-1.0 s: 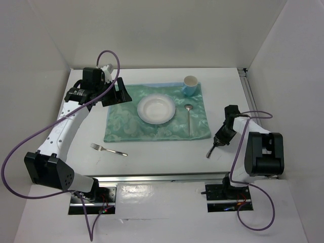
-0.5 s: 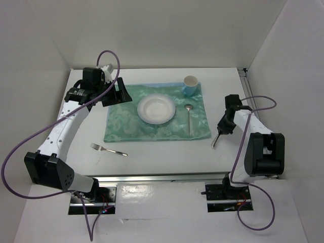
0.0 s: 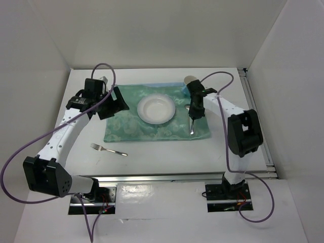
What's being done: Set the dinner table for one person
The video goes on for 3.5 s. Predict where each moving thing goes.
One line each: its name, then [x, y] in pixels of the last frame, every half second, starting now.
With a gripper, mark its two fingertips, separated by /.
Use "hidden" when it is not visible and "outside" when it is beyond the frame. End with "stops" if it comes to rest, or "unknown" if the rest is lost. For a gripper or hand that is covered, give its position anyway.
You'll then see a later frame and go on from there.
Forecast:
silver fork: [109, 150] [109, 150] [109, 150] [108, 150] [109, 142] [123, 111] [130, 110] [129, 114]
robot's left gripper: [114, 115]/[128, 108] [106, 135]/[120, 125] [104, 150]/[116, 140] [108, 158]/[115, 149] [104, 146]/[104, 146] [125, 117]/[125, 117] [128, 115]/[128, 115] [121, 119]/[133, 119]
robot's right gripper: [194, 118]/[195, 118] [193, 119]/[194, 119] [190, 117]/[202, 119] [190, 116]/[202, 118] [191, 114]/[203, 116] [193, 115]/[206, 117] [198, 115]/[211, 118] [197, 115]/[213, 120]

